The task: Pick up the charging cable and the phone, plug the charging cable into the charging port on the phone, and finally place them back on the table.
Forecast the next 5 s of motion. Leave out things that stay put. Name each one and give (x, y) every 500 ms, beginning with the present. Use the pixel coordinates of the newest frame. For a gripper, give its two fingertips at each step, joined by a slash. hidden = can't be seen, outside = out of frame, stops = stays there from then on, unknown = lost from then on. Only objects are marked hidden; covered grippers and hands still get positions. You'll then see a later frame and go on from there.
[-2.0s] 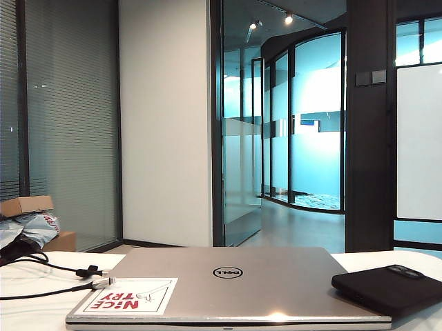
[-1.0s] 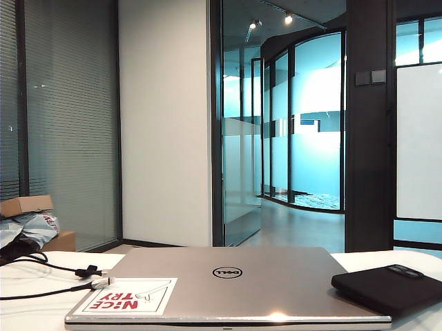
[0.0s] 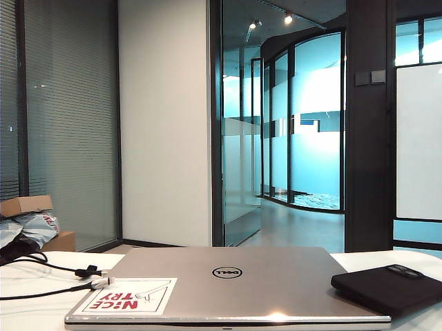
robot's left gripper: outside (11, 57)/(14, 56) (47, 112)/(51, 112) (61, 183)/(63, 185) (60, 206)/(67, 243) (58, 230)/(63, 272) (52, 236)/(57, 276) (60, 246)/(64, 285) (68, 244)/(73, 283) (79, 248)/(79, 291) (73, 266)/(71, 310)

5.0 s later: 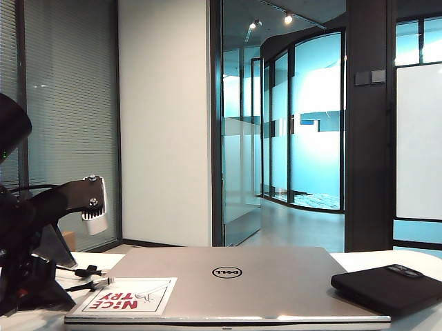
black charging cable with silver plug: (66, 290) (66, 290) (65, 292) (61, 247) (75, 200) (91, 199) (90, 211) stops
robot's left gripper: (73, 266)/(71, 310) (86, 265)/(86, 307) (77, 299)/(76, 304) (77, 253)/(78, 255) (105, 174)/(108, 173) (143, 161)/(147, 159) (140, 176)/(144, 175) (138, 180)/(142, 179) stops
robot's right gripper: outside outside outside outside (369, 2)/(369, 2) (401, 77)/(401, 77) outside outside outside outside (415, 246)/outside

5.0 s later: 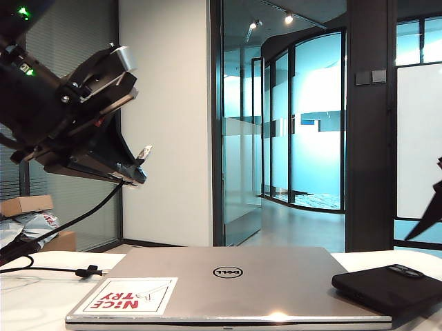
black smartphone: (391, 289) (391, 289) (391, 289) (391, 289) (389, 288) (384, 283) (369, 271) (371, 260) (412, 231) (437, 261) (439, 291)
robot's right gripper: (416, 246)/outside (413, 258)/outside (411, 270)/outside (402, 267)/(435, 320) (397, 266)/(428, 318) (392, 261)/(423, 312) (405, 281)/(411, 292) (401, 259)/(404, 264) (437, 213)/outside outside outside

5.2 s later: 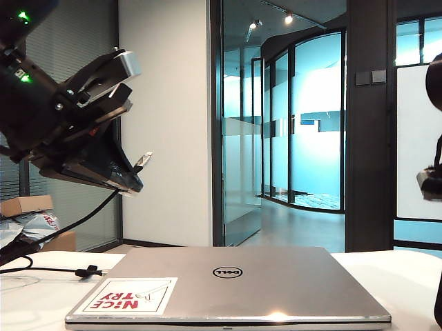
black charging cable with silver plug: (88, 217) (95, 221) (116, 252) (126, 268) (127, 265) (130, 261) stops
black smartphone: (440, 303) (434, 284) (328, 197) (250, 153) (236, 155) (240, 158) (236, 157) stops
robot's left gripper: (135, 188)/(139, 187) (142, 193)/(146, 192) (183, 212)/(189, 209) (206, 218)/(212, 213) (212, 209)/(219, 203) (213, 208)/(219, 203) (213, 207)/(220, 202) (213, 207)/(220, 202) (218, 200)/(224, 195) stops
robot's right gripper: outside (179, 93)/outside (312, 190)/(314, 193) (251, 151)/(252, 154) (235, 153)/(237, 157) (233, 156)/(234, 160) (228, 156)/(229, 160) stops

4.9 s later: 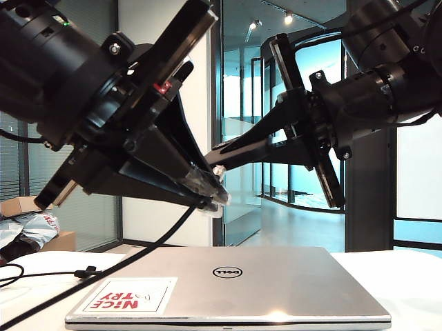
black charging cable with silver plug: (132, 259) (132, 259) (132, 259) (132, 259) (133, 258) (134, 259) (144, 265) (221, 289) (348, 319) (24, 306) (28, 305)
black smartphone: (236, 155) (234, 153) (233, 152) (234, 151) (235, 151) (234, 153) (234, 155) (300, 179) (396, 214) (407, 227) (412, 259)
robot's left gripper: (216, 203)/(222, 198) (216, 203)/(222, 198) (216, 203)/(222, 198) (216, 203)/(222, 198) (217, 202)/(223, 197) (219, 199)/(225, 193) (221, 199)/(227, 193) (226, 138)/(240, 123) (198, 110)/(202, 107) (157, 124)/(161, 122) (157, 124)/(161, 122)
robot's right gripper: (228, 155)/(229, 159) (227, 153)/(228, 156) (226, 152)/(227, 155) (226, 151)/(227, 155) (226, 152)/(227, 156) (225, 156)/(226, 160) (218, 155)/(219, 158) (294, 181)/(296, 184) (394, 220)/(397, 222) (421, 237)/(424, 238) (424, 277)/(427, 278)

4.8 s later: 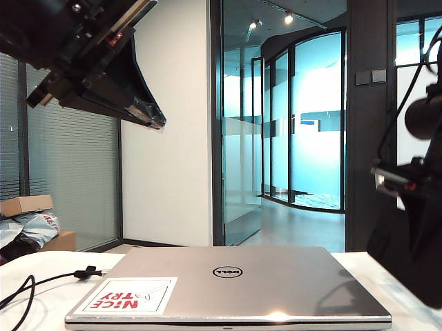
black smartphone: (412, 252) (411, 273) (408, 291) (407, 295) stops
robot's left gripper: (157, 124)/(161, 122) (157, 124)/(161, 122) (154, 121)/(157, 118) (110, 75)/(113, 73) (79, 124)/(83, 122) (84, 115)/(87, 113) (68, 35)/(71, 32) outside outside outside outside
robot's right gripper: (423, 262)/(426, 263) (406, 272)/(440, 284) (423, 211)/outside outside outside outside stops

